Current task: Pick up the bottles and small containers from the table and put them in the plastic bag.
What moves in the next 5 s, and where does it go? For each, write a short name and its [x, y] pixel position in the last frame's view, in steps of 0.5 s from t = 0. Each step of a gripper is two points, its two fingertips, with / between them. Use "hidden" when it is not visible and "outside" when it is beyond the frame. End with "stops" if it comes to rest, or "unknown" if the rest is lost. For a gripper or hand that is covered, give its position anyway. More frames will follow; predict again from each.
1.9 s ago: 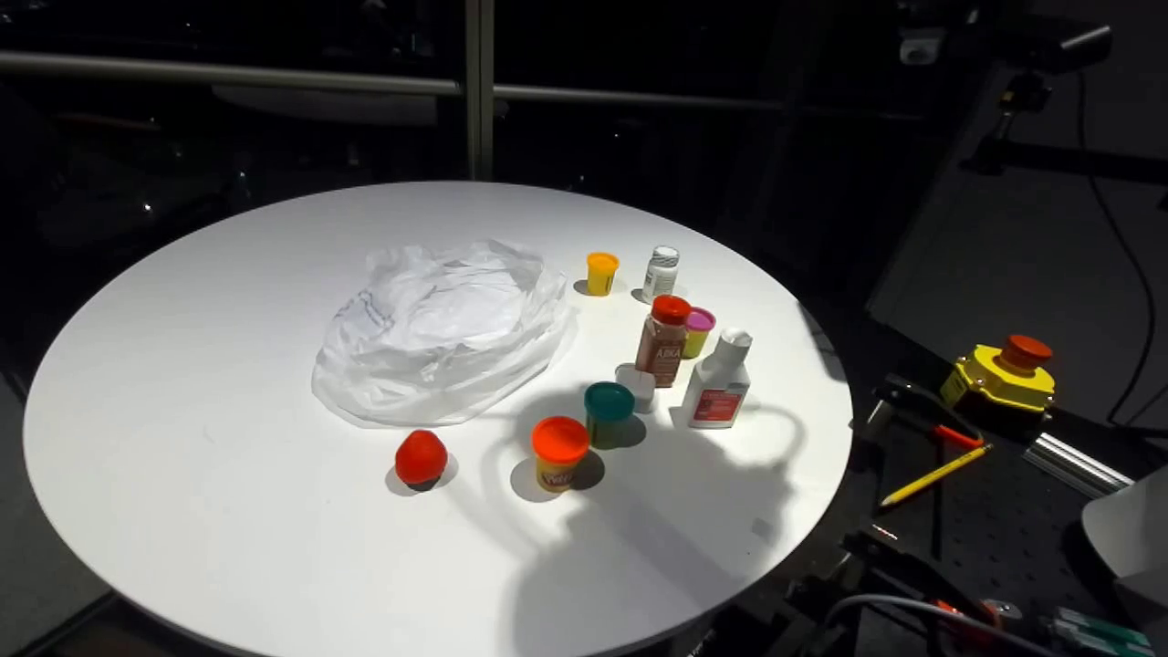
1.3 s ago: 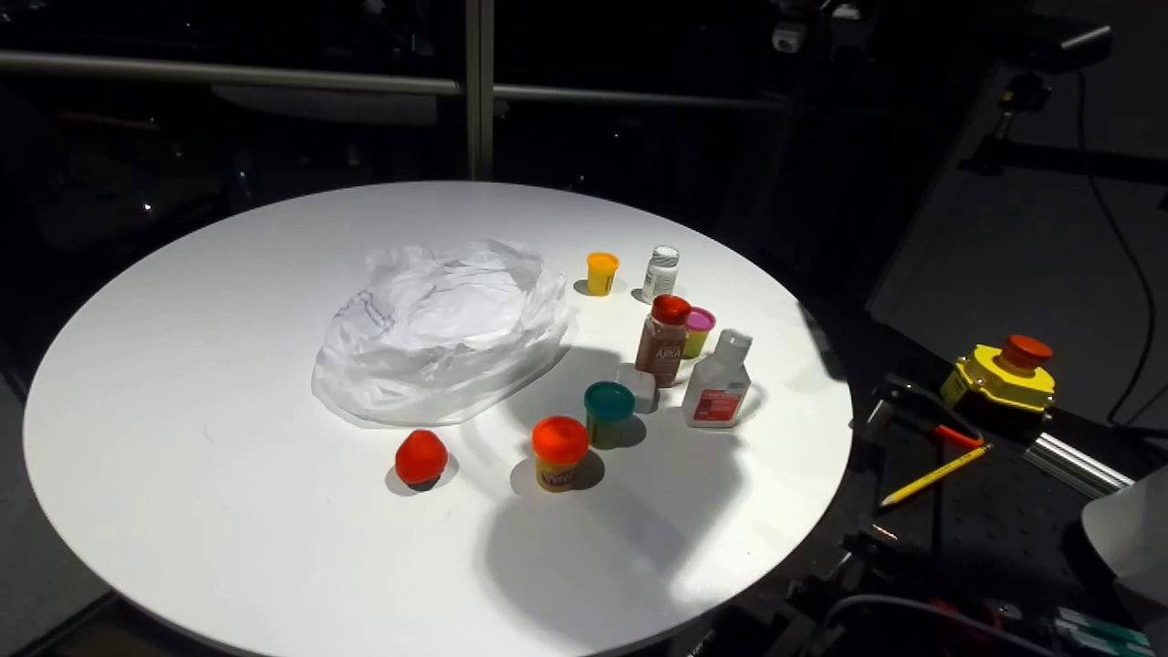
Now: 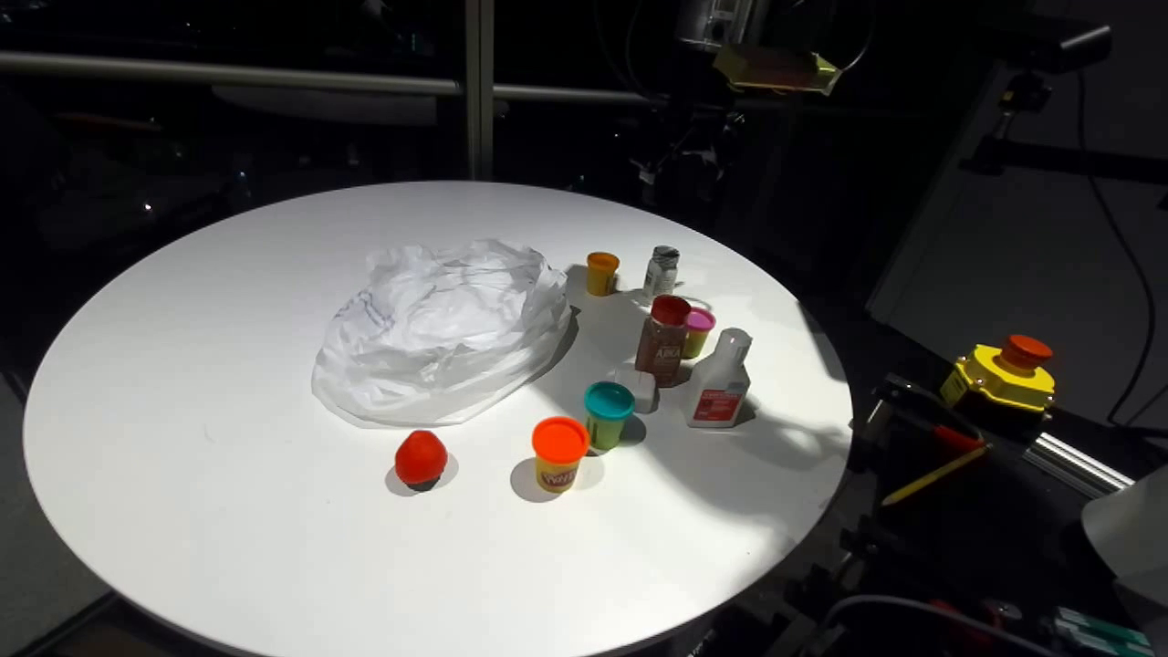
small white pill bottle: [661, 274] [661, 274] [661, 274] [661, 274] [663, 268] [656, 233] [620, 174] [561, 217] [526, 255] [516, 276] [516, 279]
gripper: [702, 197]/[652, 203] [698, 218]/[650, 223] [695, 234]/[648, 240] [694, 249]/[649, 255] [683, 263]/[659, 267] [683, 219]/[658, 219] [642, 139]/[612, 138] [578, 206]/[547, 213] [539, 246]/[509, 254] [543, 251]/[500, 259] [563, 190]/[504, 195]

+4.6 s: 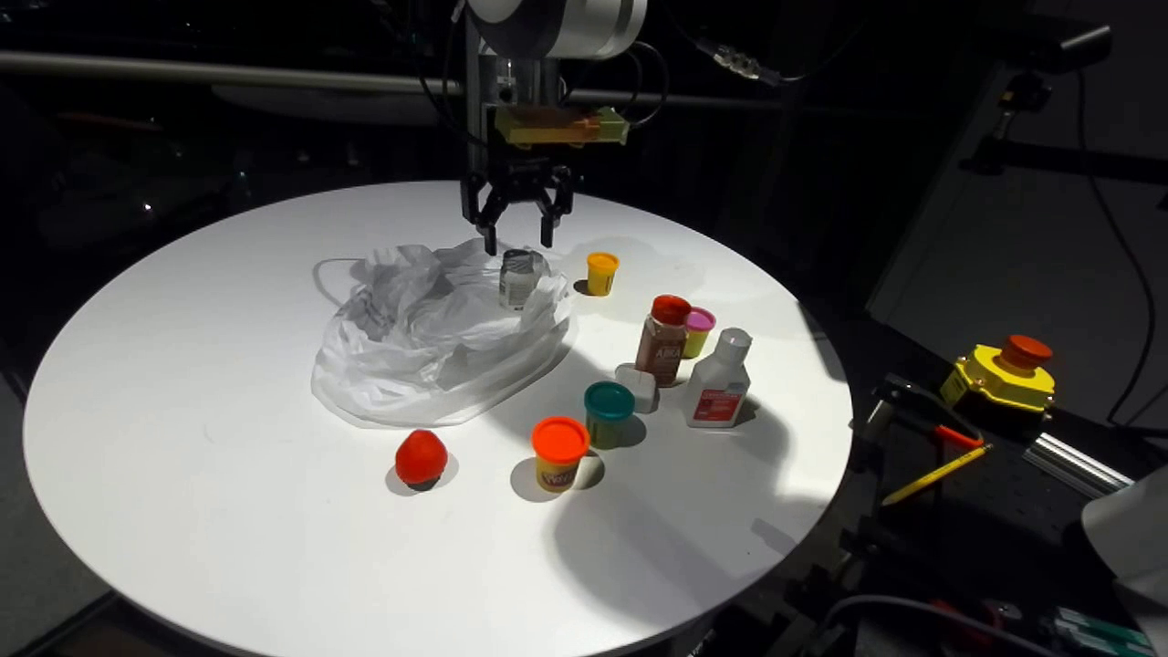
small yellow-orange tub: [600, 274] [600, 274] [600, 274] [600, 274] [600, 274] [599, 271] [582, 225] [564, 179] [518, 248] [504, 307] [499, 321]
gripper: [545, 245]/[496, 253] [580, 180]/[522, 185] [634, 207]/[581, 212] [628, 240]/[577, 240] [630, 259]/[581, 261] [622, 266]/[587, 267] [622, 242]/[594, 242] [594, 160]/[561, 159] [529, 231]/[493, 239] [519, 305]/[486, 317] [500, 252]/[441, 264]

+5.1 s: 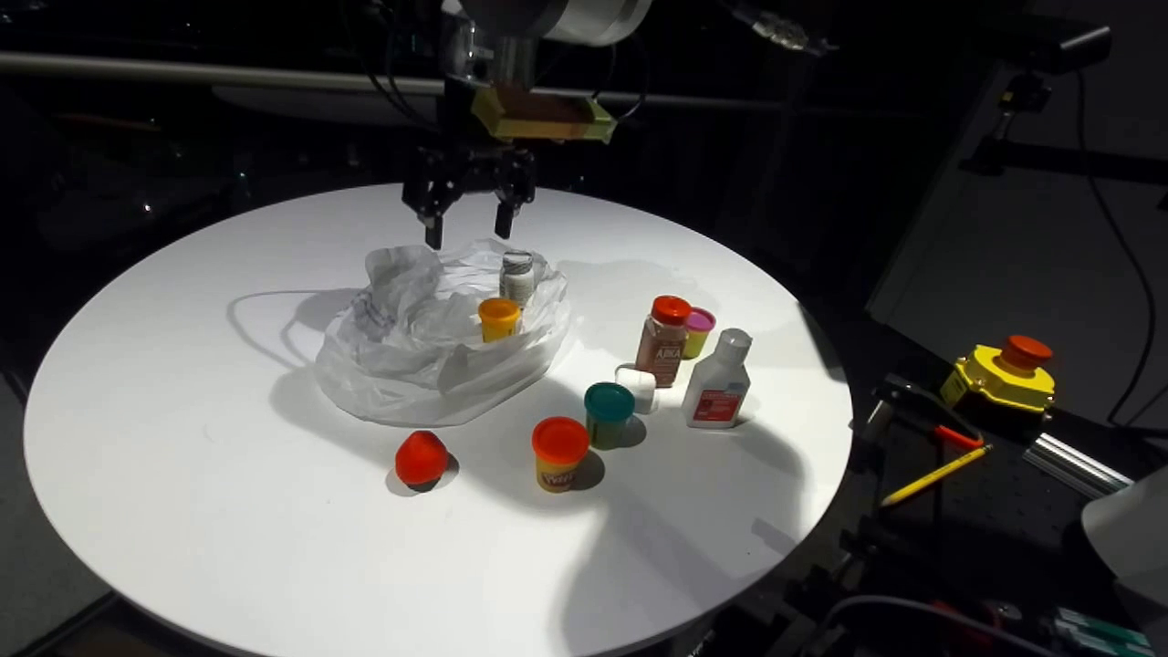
yellow tub with magenta lid: [694, 332] [694, 332] [694, 332] [694, 332] [694, 332] [694, 332] [694, 332] [694, 332] [696, 331] [677, 312] [624, 268]
gripper: [500, 237]/[438, 248] [586, 179]/[528, 186] [685, 197]/[631, 199] [714, 232]/[657, 229] [709, 233]/[651, 229] [724, 265]/[663, 263] [731, 298]/[669, 300] [736, 317]/[674, 322] [718, 330]/[682, 332] [705, 309]/[669, 309] [642, 262]/[604, 261]

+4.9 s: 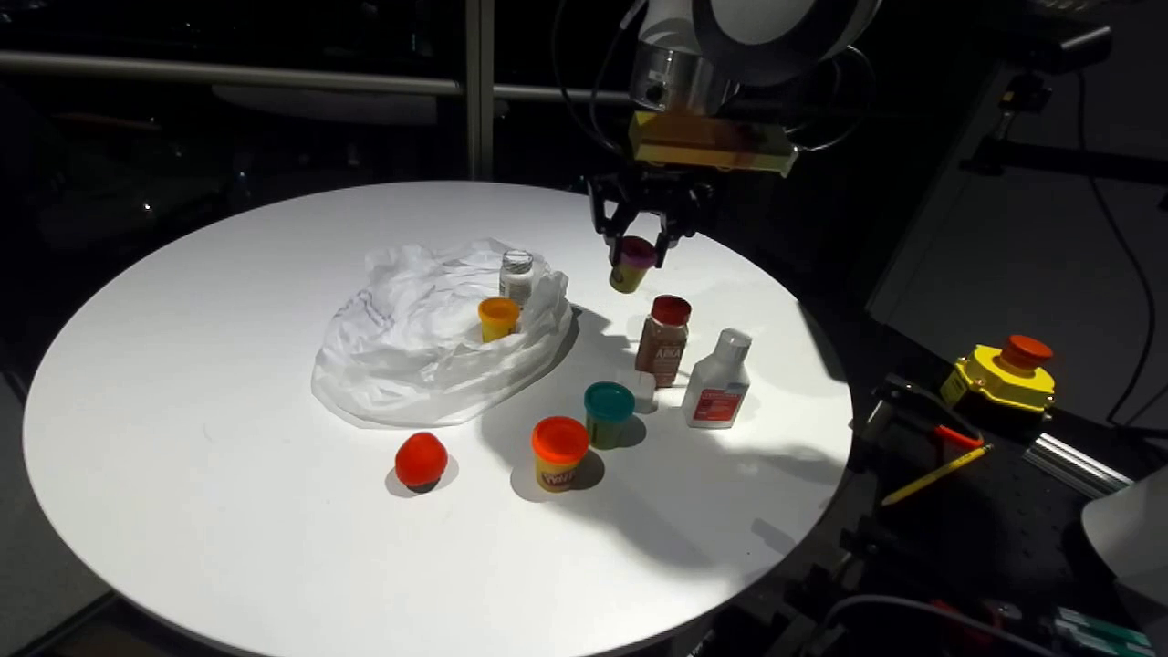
yellow tub with magenta lid: [631, 265] [575, 291] [518, 318] [472, 340] [467, 341] stops
gripper: [653, 264]/[615, 263] [562, 270]/[519, 269] [506, 315]/[462, 318] [496, 344]/[448, 353] [495, 308]/[420, 320] [598, 270]/[528, 290] [679, 251]/[611, 271] [697, 268]/[627, 273] [708, 293]/[638, 296] [712, 311]/[642, 315] [687, 322]/[649, 323]

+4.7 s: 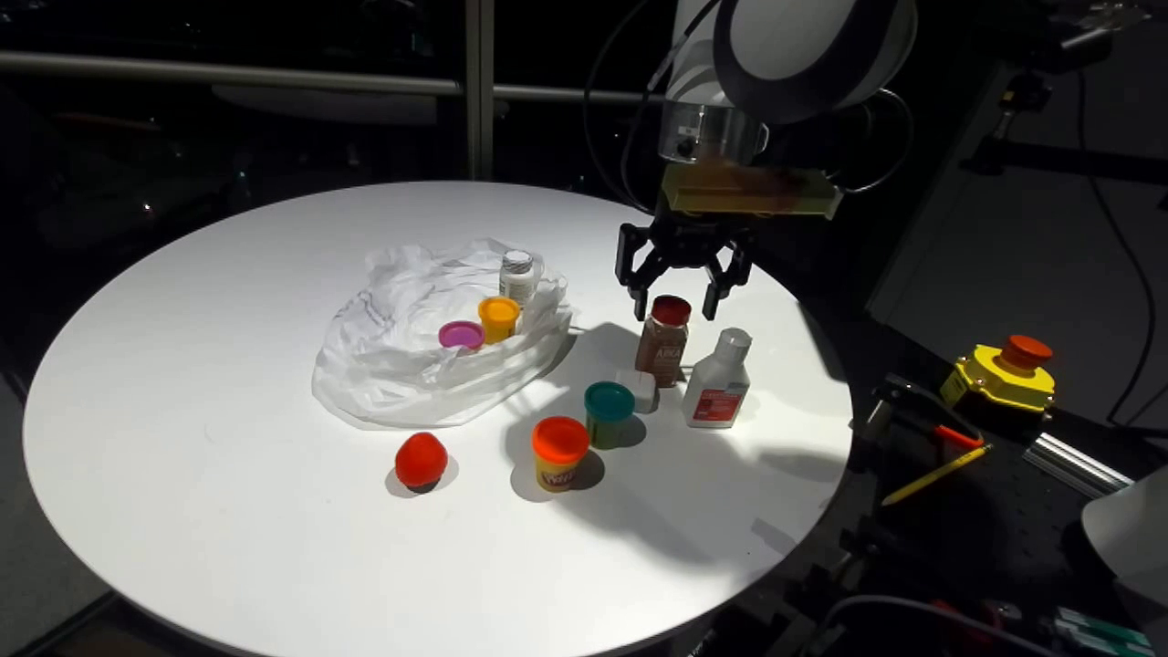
spice bottle with red cap: [662, 341] [658, 328] [654, 316] [583, 259] [488, 251] [437, 271] [420, 285] stops
gripper: [705, 316]/[642, 318] [685, 321]/[648, 322] [681, 300]/[643, 304] [612, 224]/[567, 230] [509, 233]/[464, 233] [450, 253]/[409, 251] [443, 270]/[404, 273] [450, 252]/[388, 259] [461, 229]/[387, 233] [536, 218]/[456, 229] [675, 215]/[594, 241]

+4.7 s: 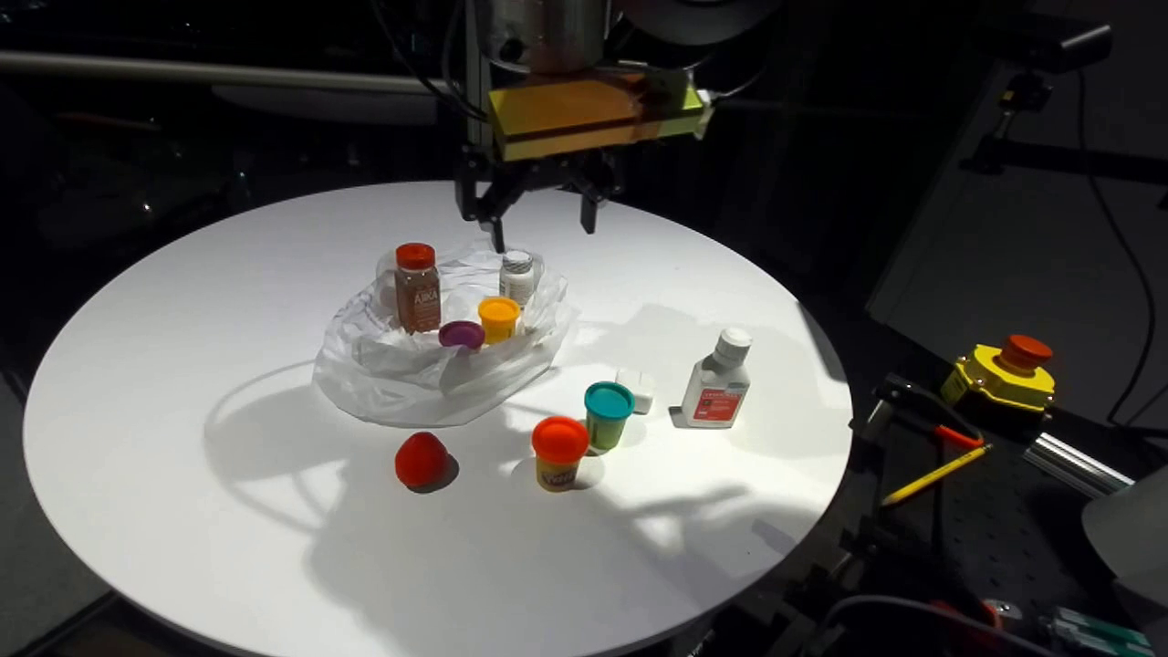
white bottle with red label: [719, 383] [719, 383] [719, 383] [719, 383] [724, 383] [728, 383] [731, 381] [716, 357] [631, 293] [498, 273] [440, 288]
gripper: [584, 227]/[503, 245] [708, 212]/[629, 236] [758, 244]/[697, 267] [772, 289]/[728, 319] [768, 324]/[733, 358] [739, 345]/[713, 369] [735, 351]/[720, 363] [720, 323]/[702, 333] [641, 253]/[617, 260] [509, 240]/[481, 241] [422, 268]/[393, 266]

